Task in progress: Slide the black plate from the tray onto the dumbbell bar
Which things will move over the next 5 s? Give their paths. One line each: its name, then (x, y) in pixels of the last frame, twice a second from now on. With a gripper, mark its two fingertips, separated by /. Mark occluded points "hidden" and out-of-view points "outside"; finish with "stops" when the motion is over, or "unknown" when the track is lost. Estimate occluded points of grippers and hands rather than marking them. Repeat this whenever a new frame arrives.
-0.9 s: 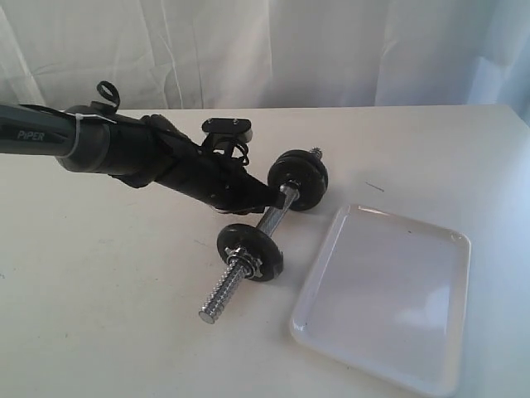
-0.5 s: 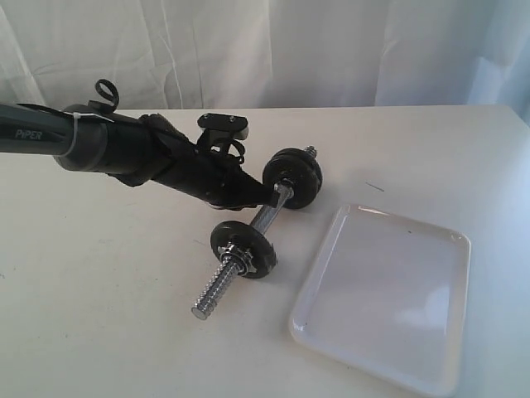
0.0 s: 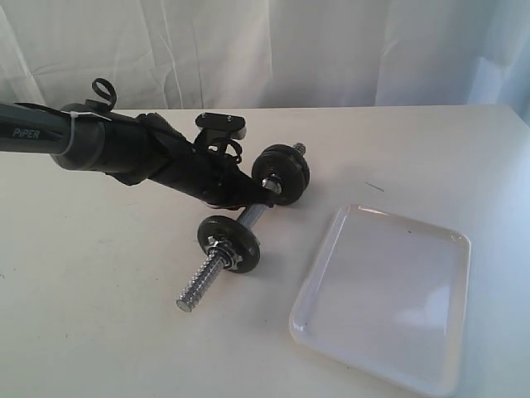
robot's left gripper: (256, 201)/(258, 201) (255, 201)/(257, 201) (253, 200)/(255, 201) (234, 196)/(236, 196) (208, 91)/(210, 92) (90, 148)/(93, 148) (60, 149)/(64, 150) outside outside outside outside
robot's right gripper: outside outside outside outside outside (495, 224)/(495, 224) stops

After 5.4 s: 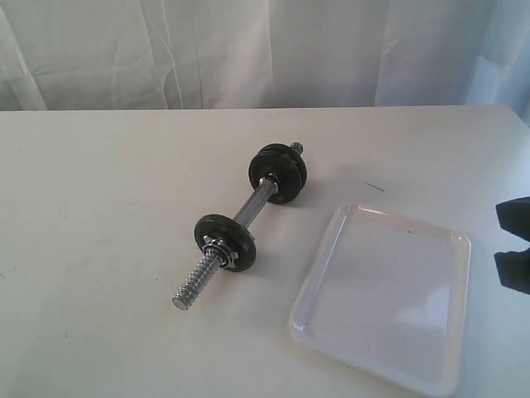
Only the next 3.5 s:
robot's right gripper: (496, 222)/(496, 222) outside outside outside stops

